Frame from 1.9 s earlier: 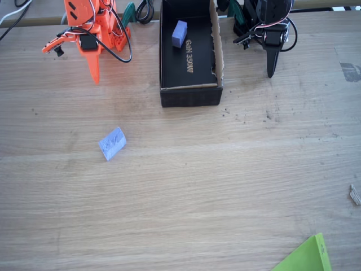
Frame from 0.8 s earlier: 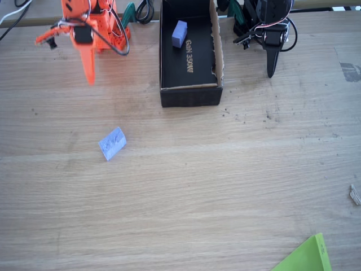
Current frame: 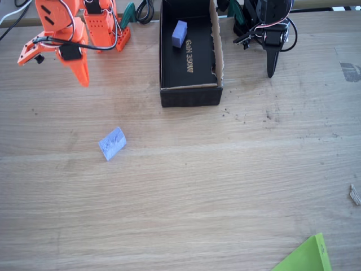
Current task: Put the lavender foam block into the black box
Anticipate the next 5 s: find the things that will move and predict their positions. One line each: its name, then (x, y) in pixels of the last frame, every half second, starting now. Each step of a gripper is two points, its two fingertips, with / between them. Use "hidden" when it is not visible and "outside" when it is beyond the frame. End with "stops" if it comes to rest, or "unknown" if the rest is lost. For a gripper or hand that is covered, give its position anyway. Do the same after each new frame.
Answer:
left gripper: (86, 86)/(87, 84) (91, 92)/(91, 89) (100, 92)/(99, 90) (116, 86)/(115, 83) (116, 92)/(115, 89) (107, 108)/(107, 105) (105, 114)/(104, 111) (107, 120)/(103, 112) (113, 134)/(103, 111) (118, 138)/(104, 110) (121, 136)/(105, 110)

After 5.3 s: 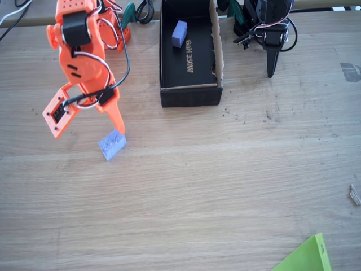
lavender foam block: (112, 143) (112, 143) (111, 140) (108, 134) (144, 90) (180, 47) (203, 24) (197, 38) (185, 52) stops
left gripper: (123, 134)/(106, 110) (121, 145)/(106, 125) (119, 146)/(106, 130) (113, 137)/(105, 126) (148, 90)/(140, 88) (182, 43)/(174, 49) (206, 15)/(196, 26) (202, 20)/(191, 28) (174, 41)/(169, 43) (135, 74)/(133, 74) (96, 108)/(96, 104)

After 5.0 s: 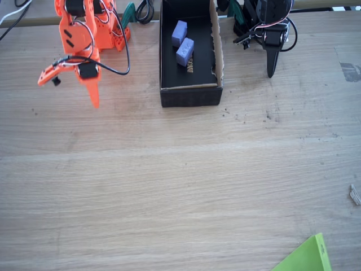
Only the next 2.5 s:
left gripper: (96, 108)/(96, 104) (97, 100)/(97, 96) (98, 91)/(98, 88) (98, 85)/(98, 82) stops

